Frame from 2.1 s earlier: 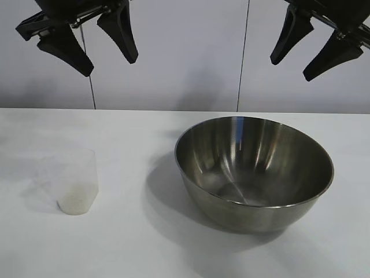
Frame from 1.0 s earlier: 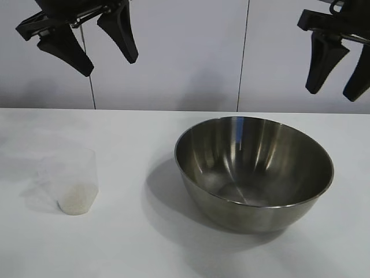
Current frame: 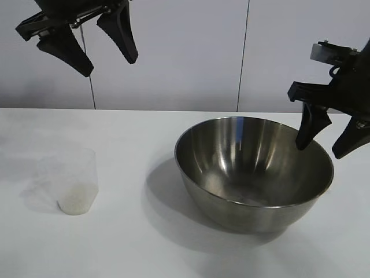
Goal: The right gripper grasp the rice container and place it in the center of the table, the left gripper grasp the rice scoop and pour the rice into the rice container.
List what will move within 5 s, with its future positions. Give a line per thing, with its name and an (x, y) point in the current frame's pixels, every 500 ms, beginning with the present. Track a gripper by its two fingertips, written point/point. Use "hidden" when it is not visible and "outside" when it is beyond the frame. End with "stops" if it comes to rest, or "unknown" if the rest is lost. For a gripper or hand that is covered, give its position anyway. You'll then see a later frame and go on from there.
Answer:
stainless steel bowl: (254, 174) (248, 170) (239, 166) (224, 157) (186, 161) (175, 180) stops
robot's left gripper: (100, 74)/(129, 65) (100, 74)/(129, 65) (100, 74)/(129, 65) (100, 74)/(129, 65) (100, 74)/(129, 65) (100, 74)/(129, 66) (100, 74)/(129, 66) (100, 74)/(129, 66) (86, 77)/(115, 73) (87, 66)/(114, 65) (41, 31)/(74, 34)
robot's right gripper: (308, 152)/(332, 158) (293, 178)/(313, 184) (288, 176)/(289, 176) (274, 169)/(275, 170) (248, 173)/(249, 173) (236, 181)/(237, 181) (223, 174)/(247, 180) (262, 122)/(288, 129) (288, 75)/(316, 83) stops

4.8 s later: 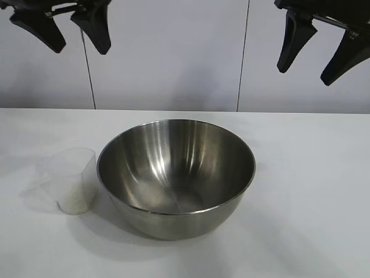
robot's left gripper: (65, 48)/(95, 50) outside outside/(4, 42) outside outside outside outside outside/(18, 239) (2, 199)/(34, 204) outside/(28, 211) (7, 200)/(37, 203)
robot's right gripper: (289, 74)/(317, 82) (288, 72)/(315, 80) (287, 71)/(315, 79) (286, 69)/(312, 76) stops

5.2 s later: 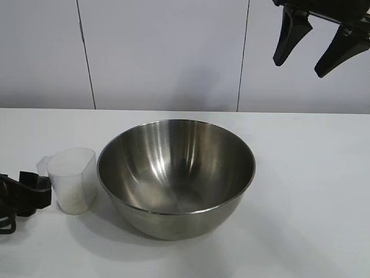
clear plastic scoop cup: (71, 181) (72, 180) (76, 179) (77, 167) (73, 145) (72, 113) (110, 99) (145, 105) (144, 100) (151, 112) (153, 95)
robot's left gripper: (13, 195)/(42, 198) (25, 196)/(53, 198) (28, 192)/(56, 194) (45, 181)/(55, 182) (55, 170)/(56, 170) (47, 112)/(48, 112) (87, 93)/(88, 93) (133, 90)/(134, 90) (146, 79)/(146, 80) (160, 87)/(160, 87) (166, 50)/(166, 51)
robot's right gripper: (285, 67)/(311, 74) (285, 67)/(311, 74) (284, 67)/(311, 74) (284, 67)/(310, 74) (284, 67)/(310, 74) (284, 67)/(310, 74) (283, 64)/(309, 72) (282, 63)/(308, 70) (281, 62)/(307, 69) (279, 59)/(304, 67) (279, 59)/(304, 67)

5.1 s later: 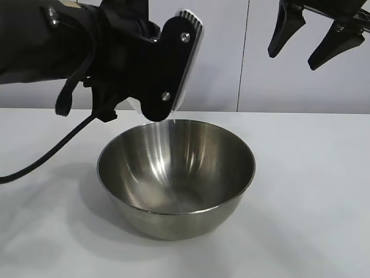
clear plastic scoop cup: (154, 93) hidden (155, 88) (156, 88) (156, 89) hidden hidden (86, 8) (64, 47) (47, 109) (58, 148)
robot's left gripper: (168, 47)/(168, 47) (171, 45)/(171, 46) (172, 45)/(171, 46) (174, 44)/(174, 44) (165, 45)/(165, 45) (129, 2)/(129, 3) (93, 3)/(94, 3) (54, 1)/(54, 0) (24, 69)/(24, 69) (20, 99)/(21, 100) (42, 147)/(42, 148)

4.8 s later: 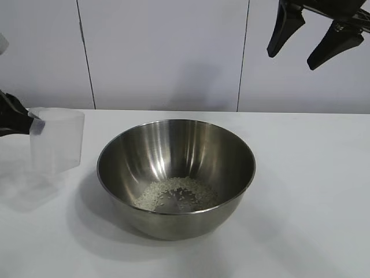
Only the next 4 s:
clear plastic scoop cup: (56, 141) (62, 164) (65, 169) (75, 171) stops
robot's left gripper: (37, 140)/(37, 140) (49, 156)/(49, 156) (49, 161)/(52, 163) (35, 160)/(47, 169) (13, 114)/(33, 109) (72, 42)/(81, 23) outside (113, 51)/(138, 43) (124, 64)/(150, 55)
robot's right gripper: (278, 59)/(303, 67) (278, 59)/(303, 67) (278, 58)/(303, 66) (277, 57)/(302, 65) (277, 57)/(302, 64) (277, 57)/(302, 64) (276, 56)/(301, 63) (272, 59)/(297, 68) (267, 58)/(292, 69)

